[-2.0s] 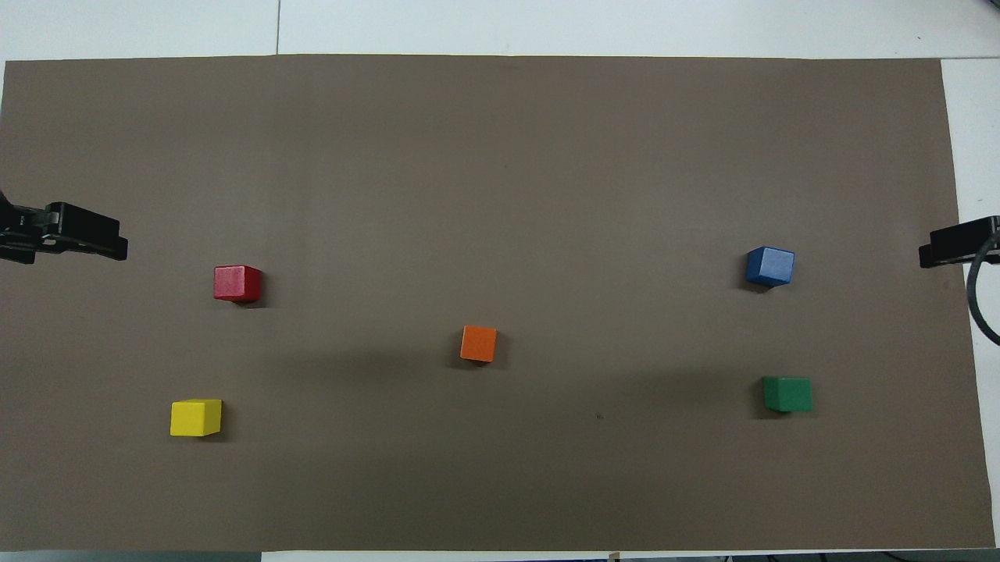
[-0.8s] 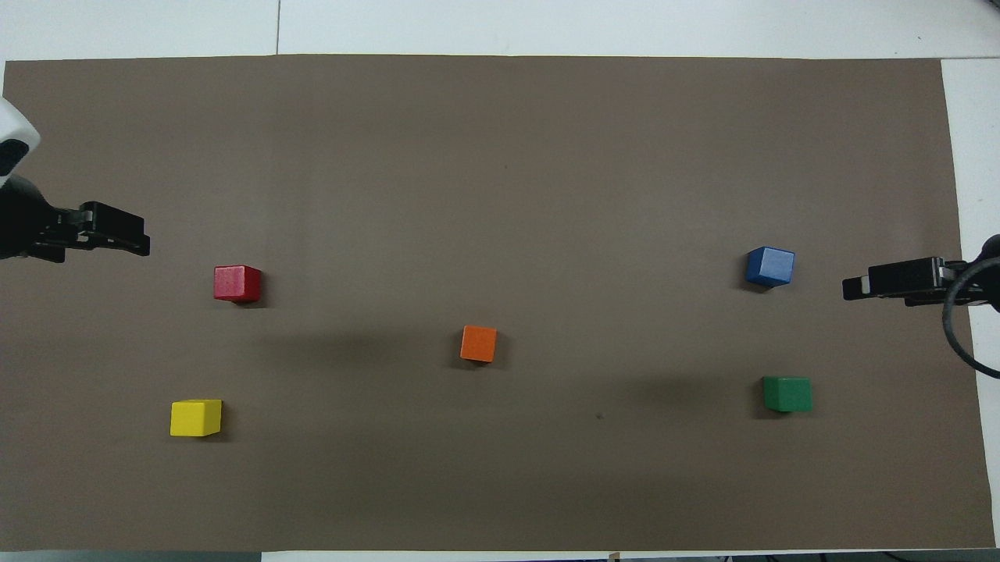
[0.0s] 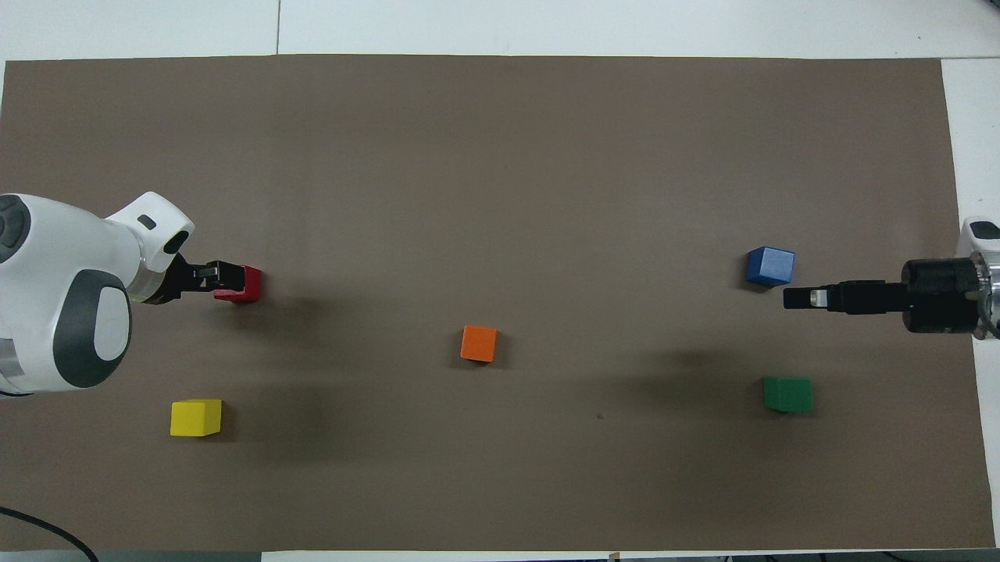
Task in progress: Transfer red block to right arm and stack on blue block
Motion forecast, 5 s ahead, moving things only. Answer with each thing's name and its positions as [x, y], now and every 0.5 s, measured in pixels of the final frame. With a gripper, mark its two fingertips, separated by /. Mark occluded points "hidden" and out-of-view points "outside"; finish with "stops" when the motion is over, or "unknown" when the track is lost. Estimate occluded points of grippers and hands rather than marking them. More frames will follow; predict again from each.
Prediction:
red block: [237, 283] [237, 283] [237, 282] [237, 281] [241, 273] [322, 290] [451, 305] [505, 341] [516, 352] [525, 360] [527, 364]
robot's left gripper: [236, 281]/[178, 288] [252, 278]/[196, 287] [265, 277]/[213, 283] [254, 275]/[223, 285] [257, 255]/[223, 279] [367, 288]/[339, 329] [455, 279]/[448, 328] [510, 327]/[514, 375] [512, 328]/[523, 373] [518, 340]/[529, 385] [521, 343]/[532, 388]
robot's right gripper: [783, 297]/[782, 298] [713, 329]/[740, 325] [659, 347]/[716, 336] [602, 345]/[669, 325] [554, 346]/[618, 325] [540, 347]/[603, 330] [512, 355]/[573, 339] [499, 359]/[557, 347] [478, 359]/[541, 348] [484, 352]/[545, 338] [490, 347]/[528, 337]

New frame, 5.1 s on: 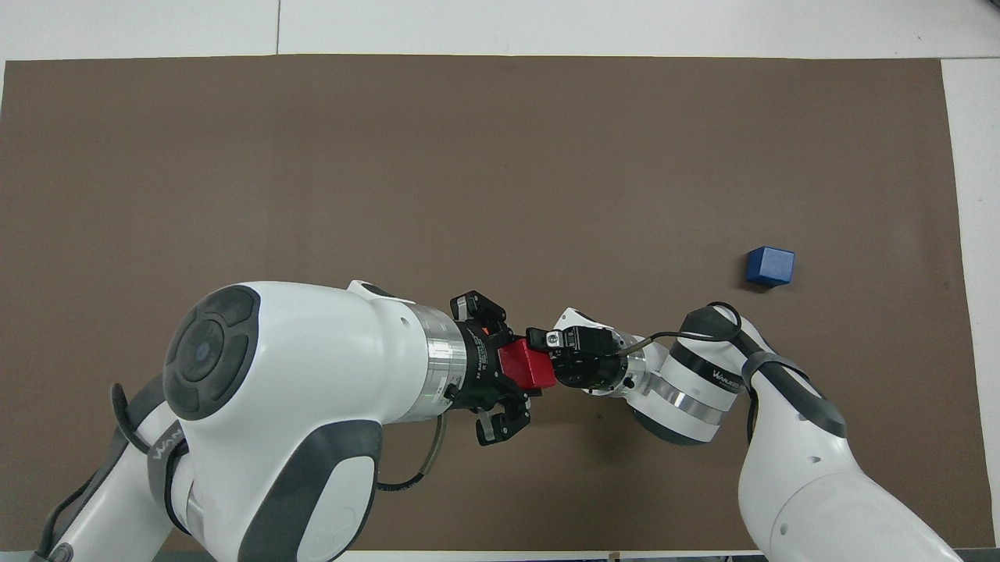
red block: [527, 364] [526, 364] [518, 365] [534, 340] [563, 311] [591, 287] [663, 281] [747, 281] [788, 269] [784, 258] [781, 254]
robot's left gripper: [521, 343]/[532, 389] [521, 343]/[532, 389] [507, 331]/[526, 415] [421, 320]/[428, 406] [261, 258]/[246, 340] [170, 262]/[118, 325] [95, 237]/[9, 268] [102, 231]/[14, 254] [135, 272]/[50, 292] [126, 251]/[41, 272] [135, 251]/[51, 269]
robot's right gripper: [490, 347]/[528, 338] [489, 347]/[527, 337] [483, 347]/[520, 336] [498, 329]/[527, 317] [539, 283]/[551, 272] [577, 268]/[568, 259] [661, 263]/[632, 260] [756, 263]/[717, 264] [814, 247]/[774, 247] [799, 239]/[762, 237] [798, 238]/[761, 235]

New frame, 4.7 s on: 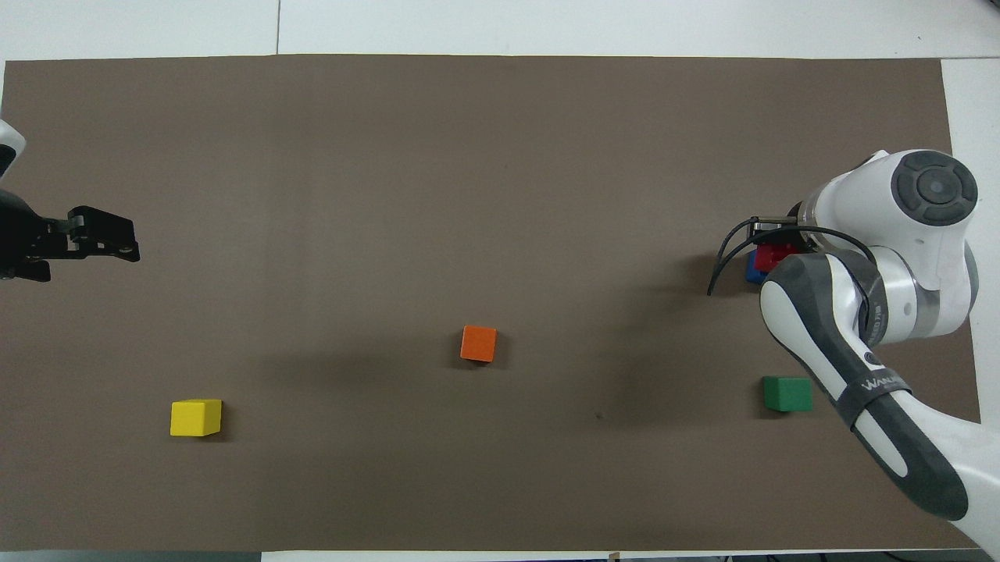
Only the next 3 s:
robot's left gripper: [130, 250]/[45, 268] [137, 252]/[53, 269] [156, 254]/[73, 269] [157, 254]/[74, 269] [158, 259]/[76, 274] [163, 266]/[79, 281] [162, 268]/[79, 282]
robot's right gripper: [797, 238]/[760, 235] [800, 239]/[764, 235] [801, 239]/[764, 235] [815, 240]/[755, 232] [863, 213]/[794, 212] [945, 219]/[860, 220] [989, 265]/[898, 271]

